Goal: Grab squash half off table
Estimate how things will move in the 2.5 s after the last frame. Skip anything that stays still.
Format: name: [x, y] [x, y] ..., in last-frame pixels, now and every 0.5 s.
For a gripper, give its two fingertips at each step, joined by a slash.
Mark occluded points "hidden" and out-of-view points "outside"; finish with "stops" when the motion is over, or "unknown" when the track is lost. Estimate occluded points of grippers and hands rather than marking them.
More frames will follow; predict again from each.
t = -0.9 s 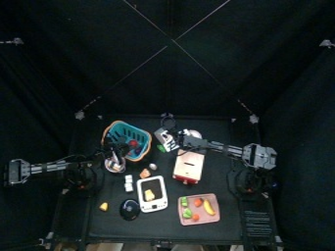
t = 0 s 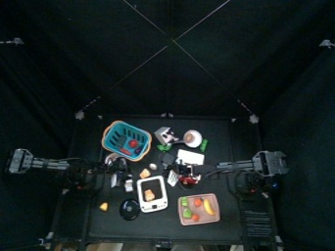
robot's left gripper: [135, 173]/[134, 183] [141, 170]/[141, 182] [146, 167]/[148, 178] stops
robot's right gripper: [161, 176]/[164, 169] [164, 169]/[166, 162] stops

